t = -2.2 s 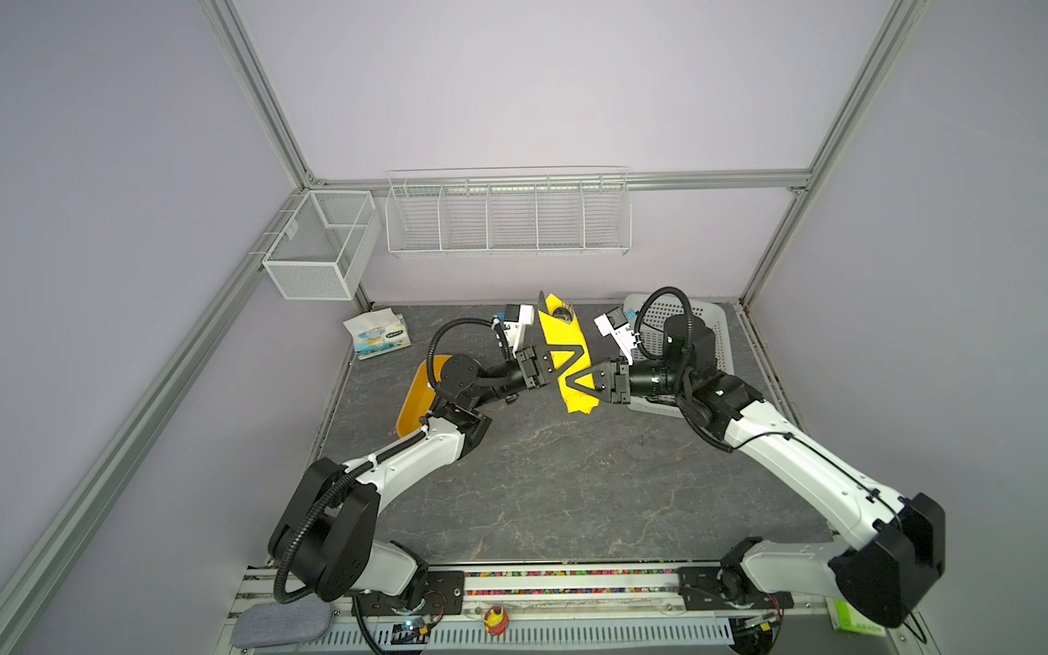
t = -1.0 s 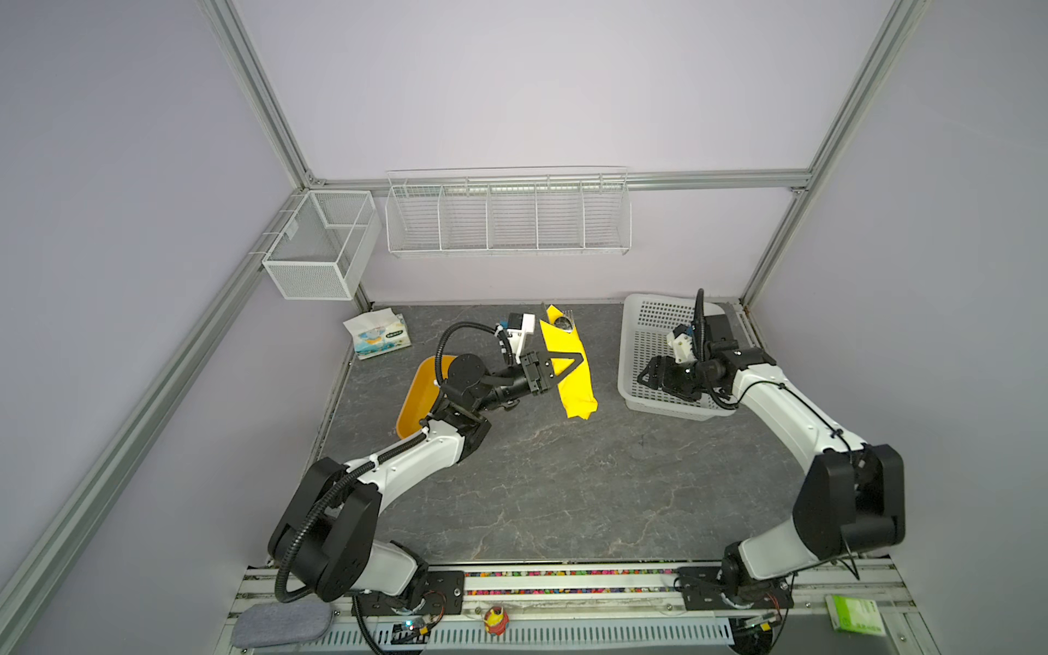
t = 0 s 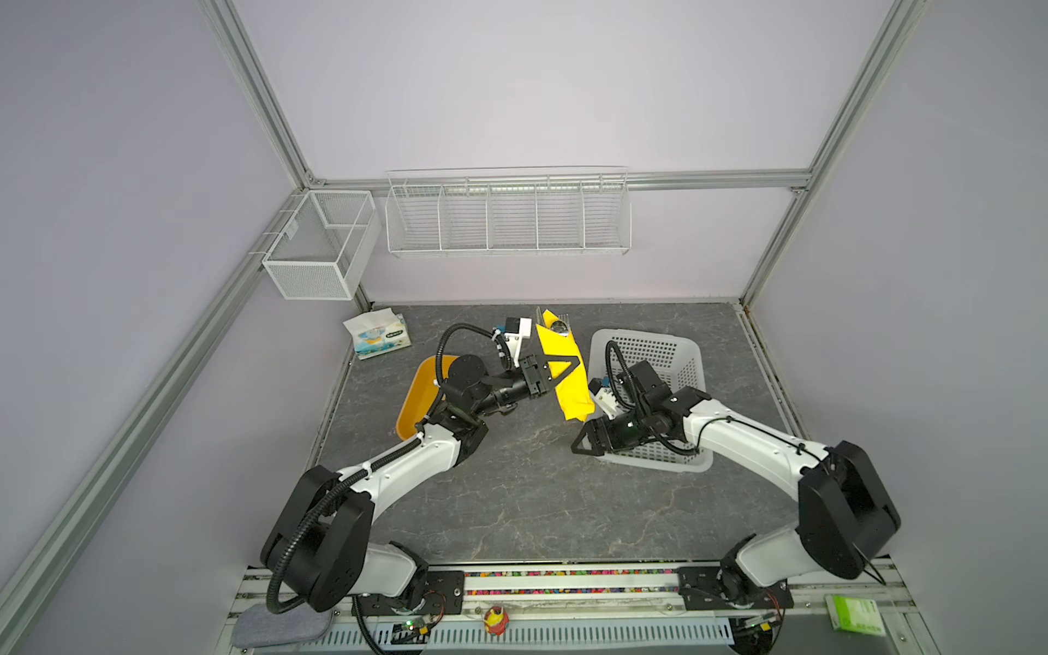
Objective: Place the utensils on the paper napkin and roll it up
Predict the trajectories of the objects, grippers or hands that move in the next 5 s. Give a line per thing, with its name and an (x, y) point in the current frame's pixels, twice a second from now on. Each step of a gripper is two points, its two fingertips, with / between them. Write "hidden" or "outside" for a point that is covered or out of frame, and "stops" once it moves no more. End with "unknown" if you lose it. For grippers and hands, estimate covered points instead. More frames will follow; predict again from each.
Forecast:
rolled yellow napkin: (567, 367) (571, 370) (610, 388) (649, 406) (666, 419) (666, 422) (665, 424) (663, 424) stops
metal spoon: (568, 362) (575, 367) (614, 385) (653, 404) (668, 418) (668, 421) (666, 422) (665, 422) stops
left gripper: (580, 357)/(580, 362) (586, 362)/(586, 367) (624, 381)/(624, 386) (661, 400)/(661, 405) (676, 414)/(676, 419) (676, 418)/(676, 422) (675, 418)/(675, 422) (675, 416)/(675, 422) (671, 412)/(671, 421) (665, 414)/(665, 424) (659, 420)/(659, 430)
right gripper: (571, 445)/(576, 452) (621, 404)/(624, 411) (645, 406)/(648, 412) (670, 407)/(673, 414) stops

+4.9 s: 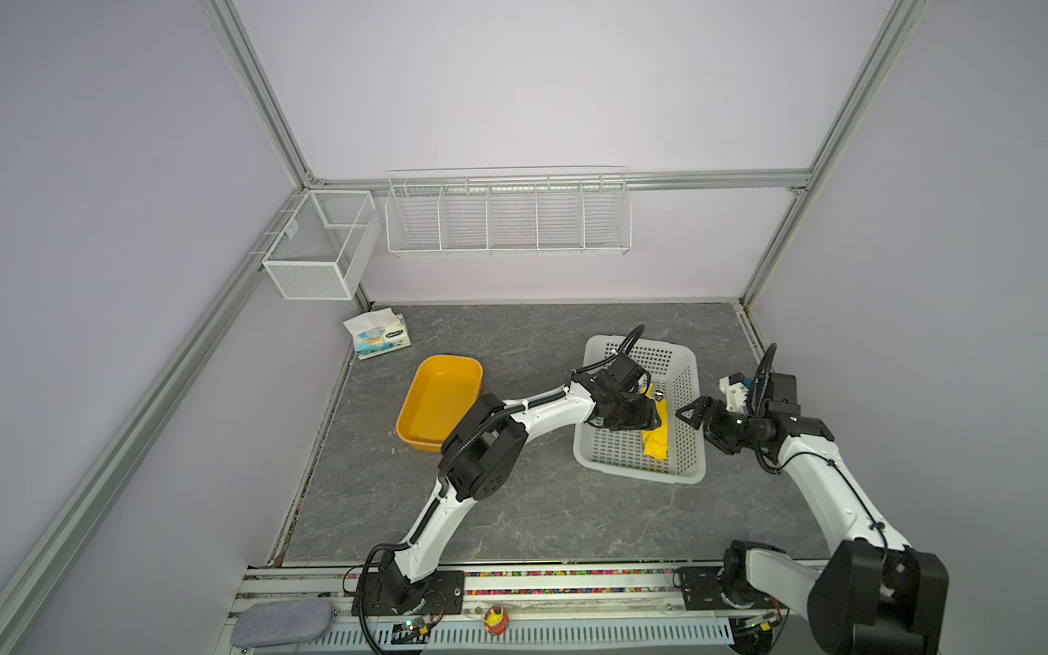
left gripper: (660, 418)/(660, 427) (655, 427)/(654, 438) (655, 432)/(653, 443) (658, 426)/(656, 436) (598, 406)/(595, 429) (455, 396)/(411, 423) (421, 393)/(364, 418) (424, 390)/(372, 412) (423, 383)/(375, 406) stops
right gripper: (676, 409)/(680, 416) (676, 409)/(680, 416) (676, 409)/(680, 416) (688, 405)/(692, 413) (725, 403)/(718, 423) (718, 398)/(709, 422) (693, 384)/(687, 410) (685, 379)/(680, 406) (683, 378)/(680, 407) (677, 380)/(676, 400) (664, 385)/(664, 396)

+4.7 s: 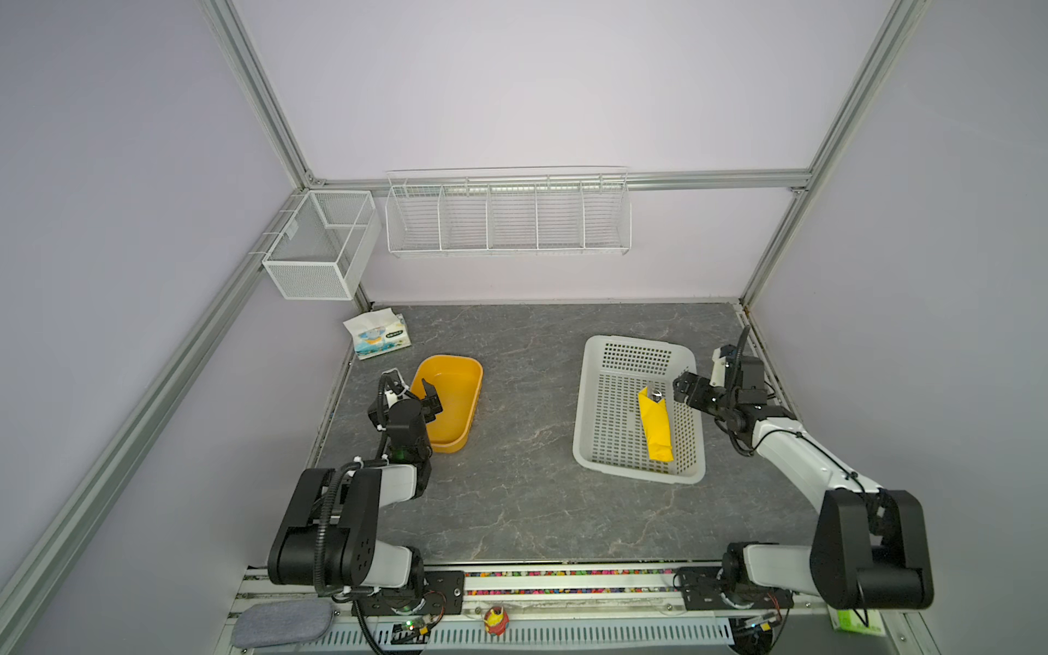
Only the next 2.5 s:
rolled yellow napkin: (655, 426) (653, 426) (622, 427) stops
metal spoon: (658, 422) (657, 422) (624, 424) stops
white perforated plastic basket: (639, 408) (637, 408) (601, 409) stops
right gripper: (675, 382)/(675, 396) (657, 388)/(657, 396) (622, 393)/(622, 401) (644, 394)/(643, 406) (666, 394)/(663, 412) (683, 395)/(680, 416)

